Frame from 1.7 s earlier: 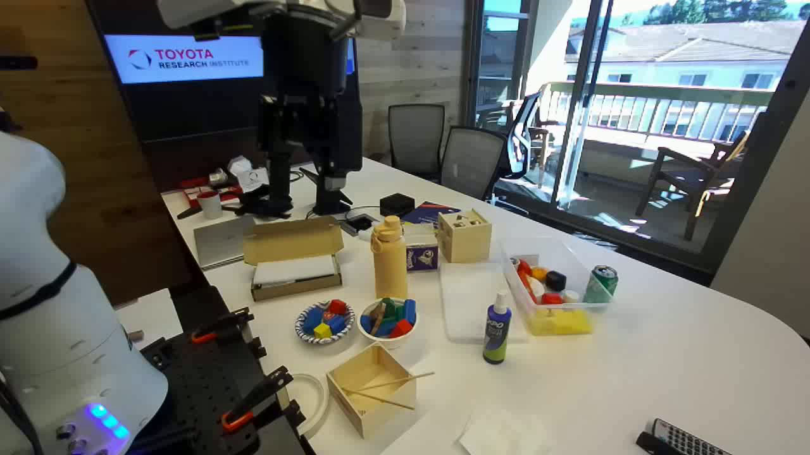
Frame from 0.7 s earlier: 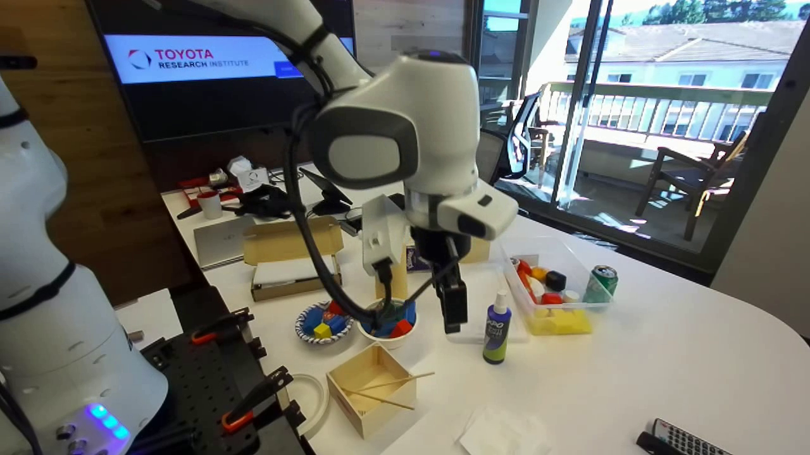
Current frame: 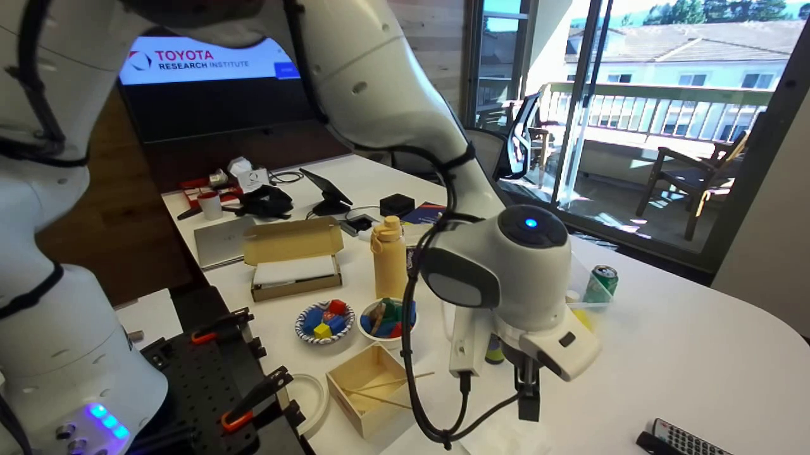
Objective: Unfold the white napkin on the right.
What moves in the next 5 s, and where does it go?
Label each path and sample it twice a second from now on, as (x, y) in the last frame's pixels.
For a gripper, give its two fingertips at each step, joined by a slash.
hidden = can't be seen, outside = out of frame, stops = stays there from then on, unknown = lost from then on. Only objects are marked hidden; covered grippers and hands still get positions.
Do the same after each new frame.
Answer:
white napkin: (502, 440) (502, 440) (502, 440) (504, 438) (514, 431) (534, 419) (558, 406) (566, 411) (568, 423) (569, 428) (570, 431)
gripper: (527, 413)/(522, 362) outside/(532, 412) outside/(530, 423) outside/(528, 436) (534, 446)/(535, 445) (557, 428)/(557, 427) (582, 401)/(582, 399) (608, 412)/(607, 410) (556, 422)/(555, 395) (519, 425)/(522, 375) (525, 412)/(528, 364)

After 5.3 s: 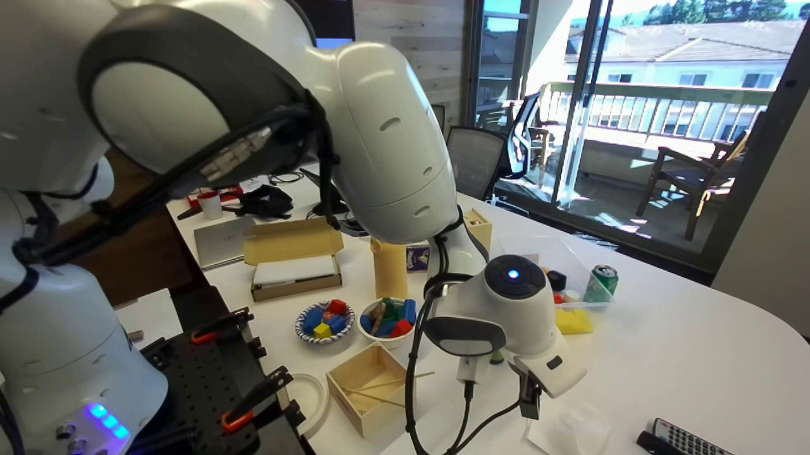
white napkin: (570, 431) (570, 431) (570, 431) (572, 428) (575, 423) (572, 421) (568, 415) (580, 403) (588, 399) (548, 412) (518, 417)
gripper: (534, 409)/(535, 363) (545, 411)/(543, 368) (550, 418)/(546, 377) (556, 417)/(553, 393) (559, 406)/(559, 405) (556, 398)/(556, 398) (557, 389)/(557, 388) (551, 385)/(551, 384) (588, 379)/(588, 378) (529, 388)/(528, 386) (505, 394)/(504, 383)

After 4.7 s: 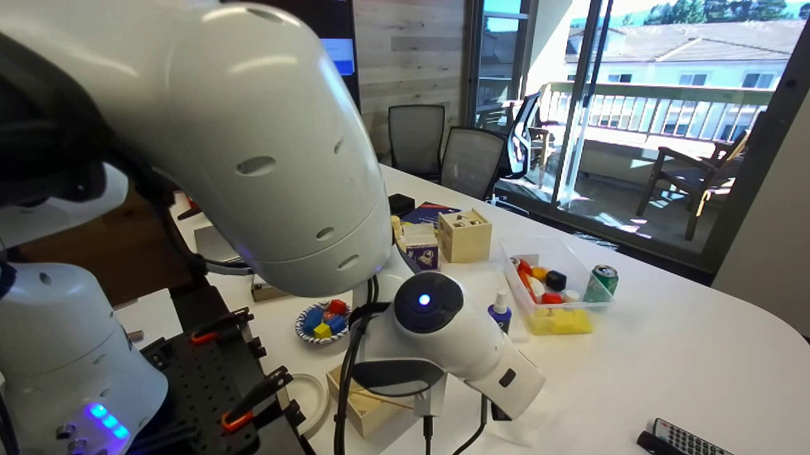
white napkin: (525, 418) (515, 416) (508, 415) (508, 415) (508, 415) (509, 413) (512, 412) (517, 408) hidden hidden hidden
gripper: (515, 395)/(514, 382) (496, 396)/(496, 387) (489, 407)/(490, 371) (505, 415)/(504, 369) (516, 435)/(516, 405) (520, 435)/(520, 411) (525, 419)/(525, 418) (534, 413)/(534, 413) (555, 401)/(555, 401) (536, 387)/(536, 386) (540, 388)/(540, 388)

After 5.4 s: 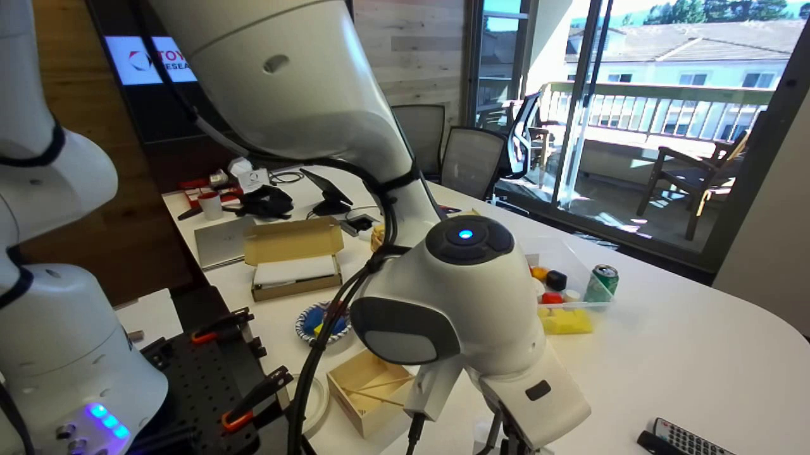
white napkin: (509, 445) (510, 431) (511, 430) (512, 432) (512, 436) (510, 441) (511, 440) (509, 434) (491, 426) stops
gripper: (534, 446)/(534, 445) (525, 428)/(525, 428) (541, 418)/(541, 418) (539, 430)/(542, 410) (529, 445)/(537, 397) outside/(530, 419) outside/(529, 407) (524, 425)/(527, 378) (503, 393)/(511, 351) (481, 382)/(493, 342) (490, 373)/(502, 332)

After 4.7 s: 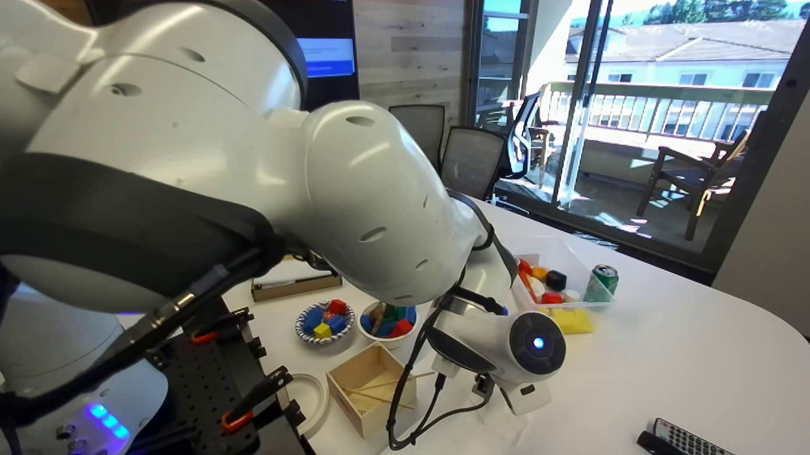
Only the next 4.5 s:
white napkin: (487, 425) (491, 420) (495, 428) (495, 433) (497, 438) (504, 440) hidden (518, 440) stops
gripper: (480, 381)/(493, 342) (500, 371)/(512, 329) (501, 408)/(511, 364) (496, 425)/(502, 380) (502, 435)/(508, 389) outside/(533, 417) outside/(543, 439) (538, 430)/(540, 376) (518, 389)/(518, 336) (503, 365)/(501, 315)

